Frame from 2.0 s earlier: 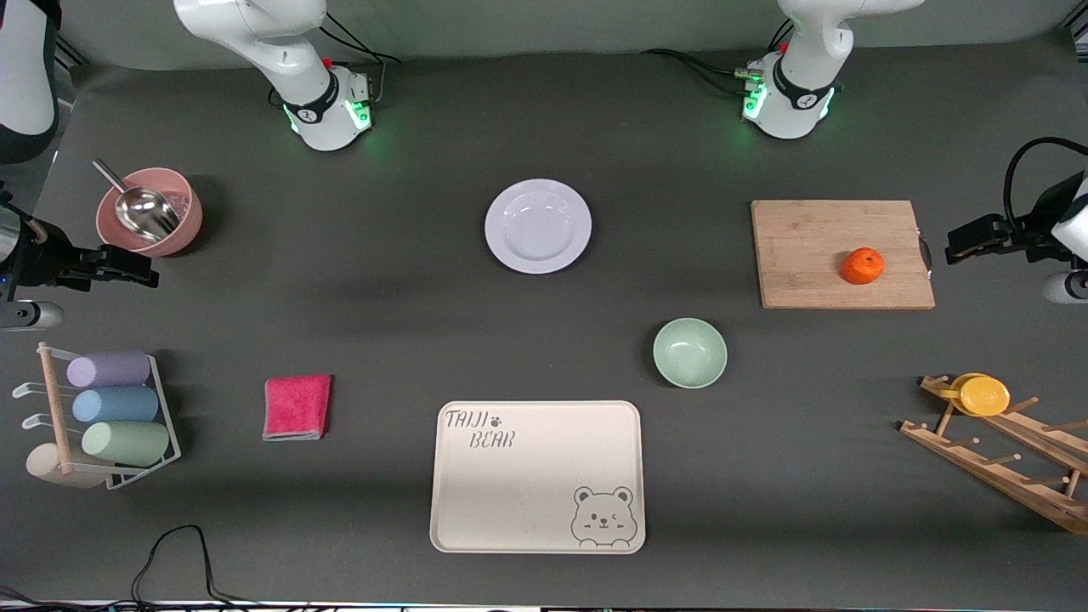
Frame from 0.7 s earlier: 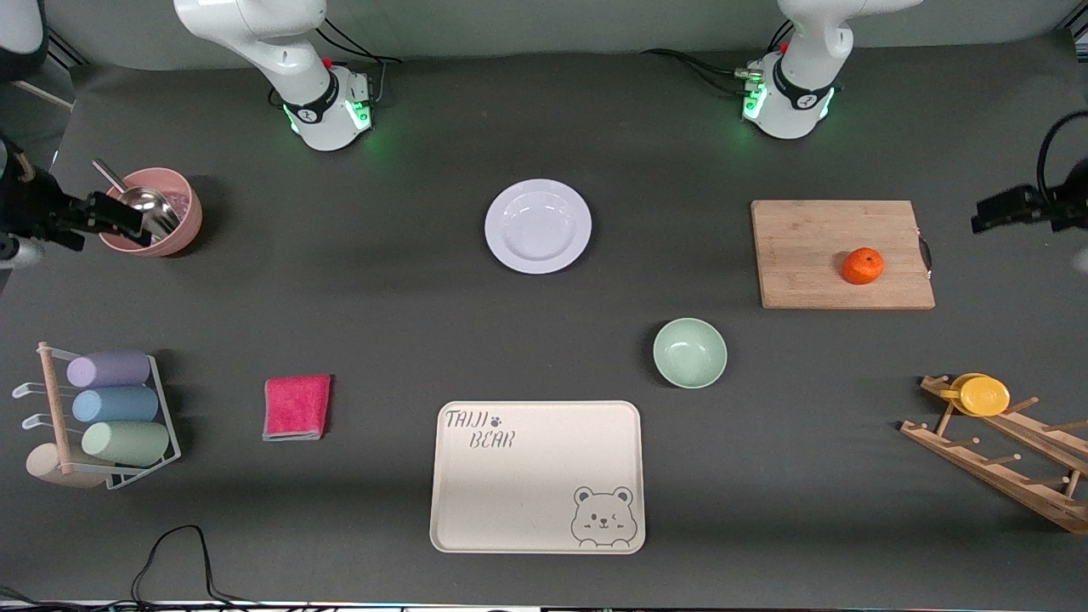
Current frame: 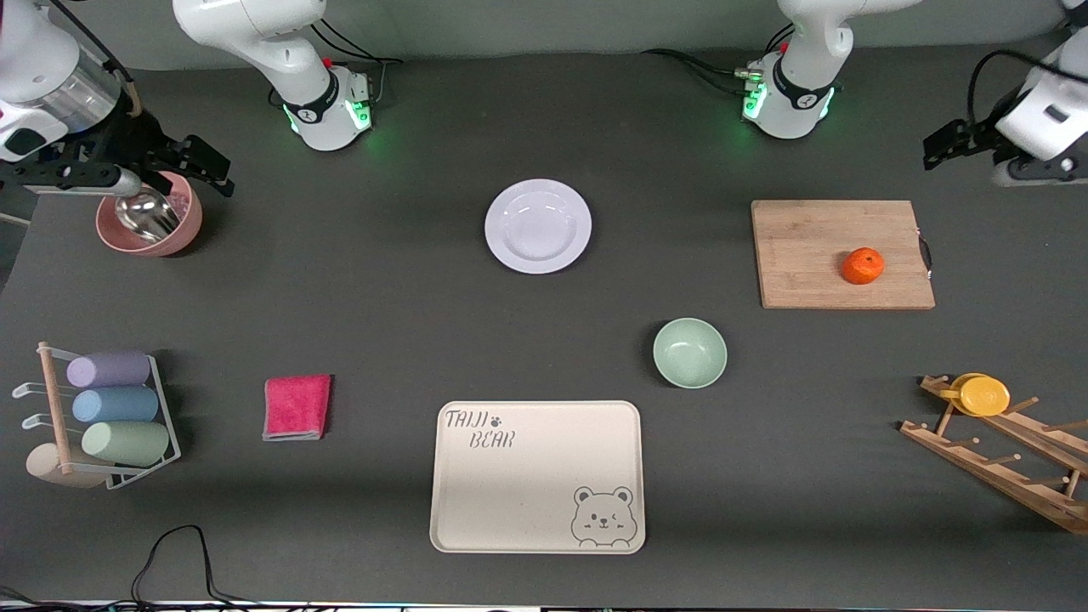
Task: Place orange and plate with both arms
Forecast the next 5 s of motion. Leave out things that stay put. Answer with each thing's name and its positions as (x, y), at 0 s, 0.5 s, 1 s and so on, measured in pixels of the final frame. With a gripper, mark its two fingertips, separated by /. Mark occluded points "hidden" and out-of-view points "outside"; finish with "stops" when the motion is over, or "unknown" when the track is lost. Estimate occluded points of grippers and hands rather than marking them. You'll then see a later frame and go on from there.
orange: (864, 265) (864, 265) (864, 265) (864, 265) (864, 267) (868, 268) (870, 270) (908, 255) (987, 215) (1013, 188) (914, 196)
robot's left gripper: (927, 165)/(991, 162) (875, 213)/(929, 212) (853, 237)/(902, 237) (839, 261)/(885, 261) (846, 264)/(891, 265) (849, 266)/(890, 267) (853, 268)/(887, 269) (883, 259)/(919, 260) (964, 205)/(1014, 203) (1008, 185)/(1065, 181) (910, 196)/(963, 188)
robot's right gripper: (174, 191)/(231, 192) (238, 193)/(289, 191) (319, 197)/(356, 187) (383, 203)/(402, 188) (409, 215)/(417, 198) (423, 227)/(427, 209) (424, 232)/(429, 214) (431, 230)/(433, 218) stops

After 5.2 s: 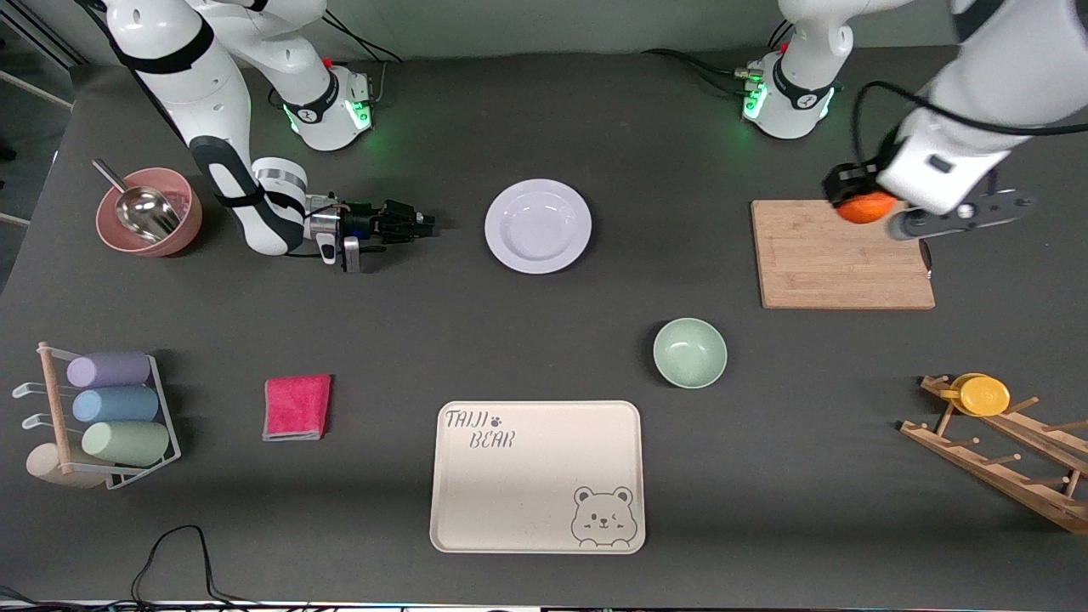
orange: (867, 201) hidden hidden (546, 223) (538, 221) hidden hidden hidden (537, 221) stops
robot's left gripper: (832, 202)/(881, 192) (665, 238)/(708, 224) (563, 246)/(599, 233) (522, 225)/(555, 215) (513, 231)/(544, 223) (520, 222)/(549, 215) (515, 224)/(554, 215) (526, 244)/(567, 231) (644, 309)/(694, 288) (838, 356)/(892, 330) (950, 351)/(1005, 323)
robot's right gripper: (432, 231)/(435, 221) (432, 231)/(435, 222) (432, 231)/(435, 222) (433, 231)/(435, 222) (433, 231)/(435, 222) (433, 231)/(435, 222) (433, 231)/(435, 222) (433, 231)/(435, 222) (448, 237)/(450, 228) (483, 241)/(487, 232) (497, 239)/(498, 235)

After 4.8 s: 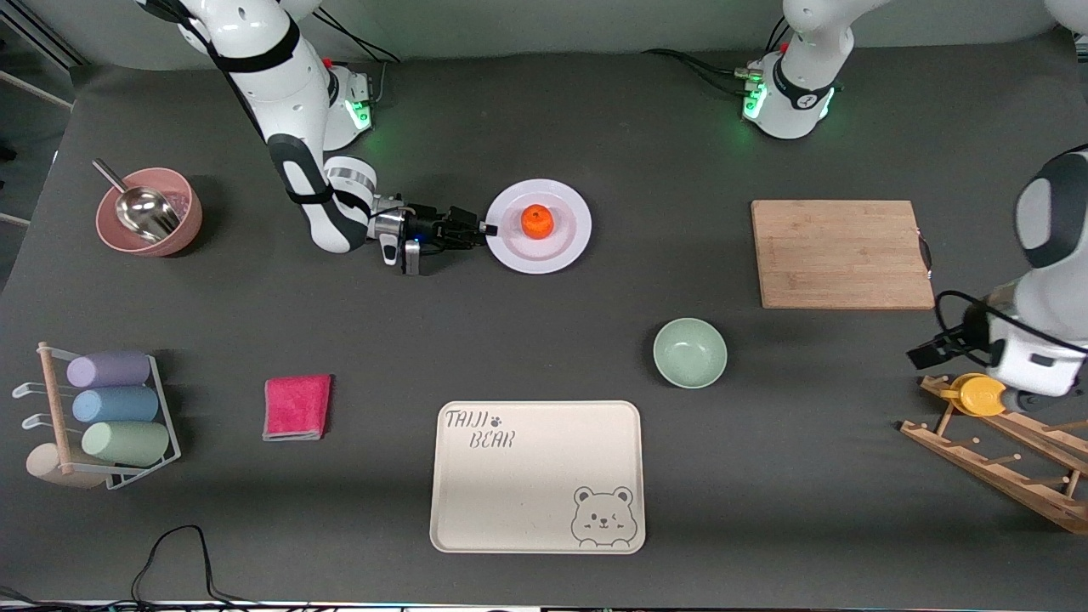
orange: (537, 221) (541, 223) (547, 223) (528, 240) (532, 325) (534, 387) (534, 437) (532, 451) (530, 453) (527, 454) (518, 453)
pale lavender plate: (537, 226) (541, 226) (547, 228) (528, 245) (532, 329) (533, 391) (532, 442) (530, 456) (528, 458) (525, 459) (516, 458)
robot's left gripper: (922, 355)/(976, 328) (979, 341)/(1037, 313) (976, 318)/(1040, 301) (937, 265)/(1004, 261) (907, 251)/(973, 250) (920, 242)/(988, 244) (920, 223)/(989, 225) (932, 207)/(1002, 208) (934, 212)/(1005, 213) (935, 220)/(1007, 219) (929, 230)/(1001, 227)
robot's right gripper: (495, 241)/(498, 232) (498, 238)/(498, 238) (503, 240)/(503, 239) (473, 248)/(474, 247) (479, 336)/(479, 336) (485, 437)/(486, 436) (482, 463)/(482, 463) (477, 467)/(477, 467) (476, 466)/(477, 466) (473, 467)/(478, 464) (440, 462)/(453, 461)

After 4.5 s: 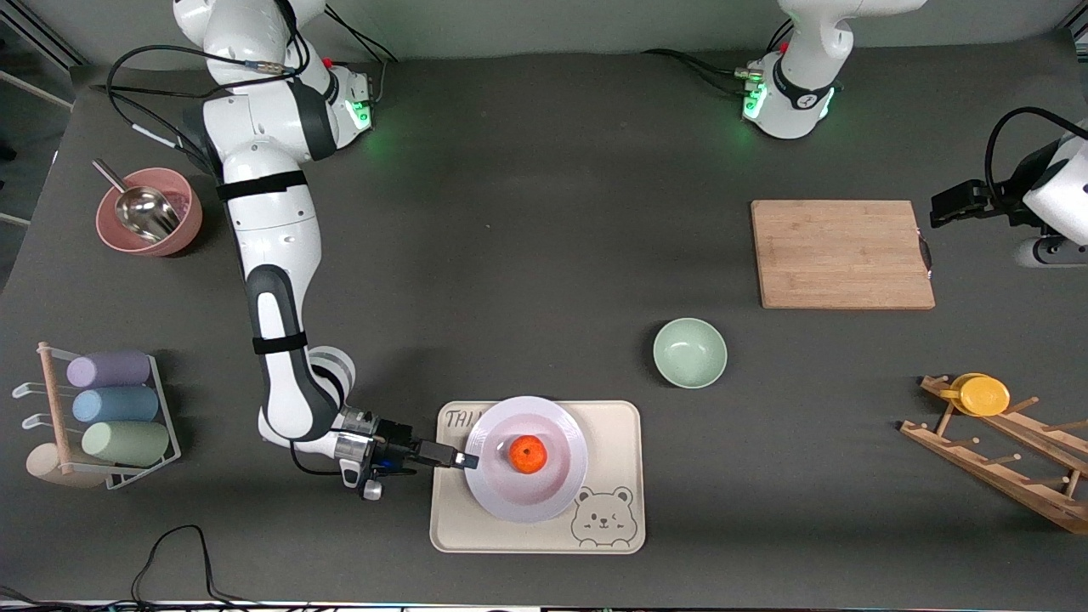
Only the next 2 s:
orange: (527, 454) (518, 453) (508, 452) (499, 451) (498, 450)
pale lavender plate: (525, 459) (516, 458) (506, 458) (497, 457) (496, 457)
cream tray with bear print: (537, 476) (528, 475) (519, 475) (511, 474) (510, 474)
robot's right gripper: (473, 466)/(478, 464) (438, 462)/(452, 461) (397, 453)/(417, 451) (276, 412)/(316, 404) (143, 311)/(199, 303)

